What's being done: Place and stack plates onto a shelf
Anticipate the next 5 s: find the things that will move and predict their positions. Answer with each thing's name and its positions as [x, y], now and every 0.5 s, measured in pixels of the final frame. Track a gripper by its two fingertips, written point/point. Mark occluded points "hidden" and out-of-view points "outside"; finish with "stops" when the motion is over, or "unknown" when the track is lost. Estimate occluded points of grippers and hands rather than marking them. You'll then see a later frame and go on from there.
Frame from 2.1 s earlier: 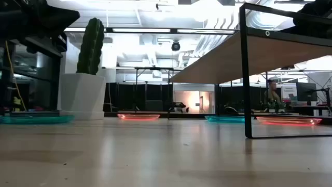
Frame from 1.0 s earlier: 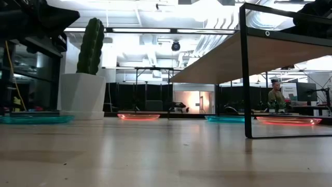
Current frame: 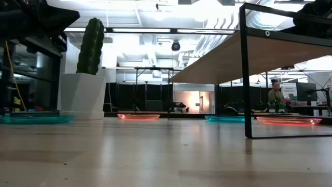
robot's right gripper: [266, 50]/[266, 50] [266, 50]/[266, 50] [266, 50]/[266, 50] [266, 50]/[266, 50] [265, 51]/[265, 51] [271, 4]/[271, 5] [249, 13]/[249, 13] [269, 47]/[274, 49] [277, 88]/[286, 88] [276, 114]/[286, 114] [275, 123]/[283, 122]

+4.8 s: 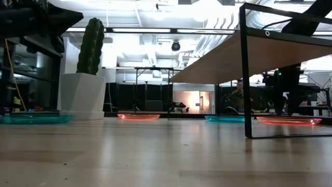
wooden shelf with black metal frame: [251, 63] [251, 63] [251, 63] [251, 63] [251, 63] [248, 63] [248, 62] [247, 62] [247, 62] [245, 62] [244, 62]
robot's right gripper: [276, 121]/[285, 121] [277, 125]/[284, 123] [270, 122]/[278, 121] [264, 120]/[273, 119] [260, 119]/[269, 120] [241, 106]/[249, 109] [268, 103]/[275, 101] [284, 116]/[292, 113] [283, 115]/[291, 114] [282, 115]/[290, 114] [282, 127]/[288, 124]

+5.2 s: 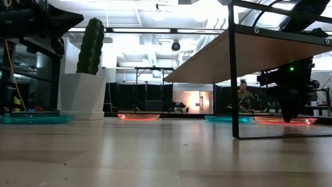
red translucent plate: [285, 121] [284, 121] [281, 121] [281, 117] [284, 108] [284, 119] [284, 121] [284, 121] [284, 120] [285, 118] [286, 117]
robot's right gripper: [283, 128]/[288, 125] [281, 128]/[285, 126] [281, 128]/[284, 126] [285, 125]/[285, 125] [274, 103]/[274, 103] [271, 95]/[271, 95] [275, 117]/[276, 117] [260, 117]/[269, 119] [259, 125]/[267, 125] [264, 130]/[268, 129] [267, 127]/[267, 127]

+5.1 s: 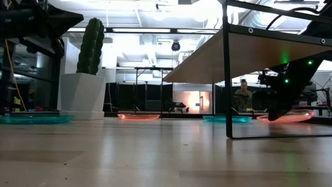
red translucent plate: [286, 116] [282, 114] [277, 112] [274, 111] [274, 117] [273, 119] [273, 119] [273, 119] [270, 119] [266, 119] [260, 119]
teal translucent plate: [228, 119] [228, 119] [228, 119] [227, 119] [226, 119] [226, 119] [226, 119] [226, 119] [221, 119] [216, 119] [215, 119]
robot's right gripper: [267, 125]/[267, 125] [262, 116]/[262, 116] [255, 109]/[255, 109] [251, 103]/[251, 103] [250, 91]/[250, 91] [252, 93]/[252, 93] [263, 101]/[263, 101] [267, 116]/[277, 117] [271, 122]/[282, 122] [267, 124]/[277, 125] [273, 128]/[274, 128]

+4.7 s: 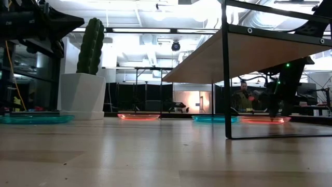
red translucent plate: [265, 119] [257, 118] [251, 114] [249, 119] [249, 119] [249, 119] [249, 119] [249, 119] [249, 119] [247, 119] [241, 117]
teal translucent plate: [216, 119] [214, 119] [206, 119] stops
robot's right gripper: [271, 128]/[278, 128] [272, 126]/[272, 126] [265, 114]/[265, 114] [266, 102]/[266, 102] [266, 114]/[267, 114] [265, 115]/[273, 119] [263, 115]/[272, 118] [263, 116]/[271, 119] [258, 120]/[267, 122] [261, 125]/[263, 125] [257, 123]/[257, 123]

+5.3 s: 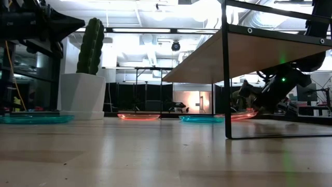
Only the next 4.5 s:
red translucent plate: [236, 115] [236, 113] [242, 102] [247, 79] hidden hidden [195, 58] [194, 61] hidden hidden
robot's right gripper: [251, 118]/[251, 118] [250, 113]/[250, 113] [258, 100]/[258, 100] [261, 79]/[261, 79] [247, 57]/[247, 57] [220, 55]/[220, 55] [212, 60]/[212, 60] [211, 71]/[211, 71] stops

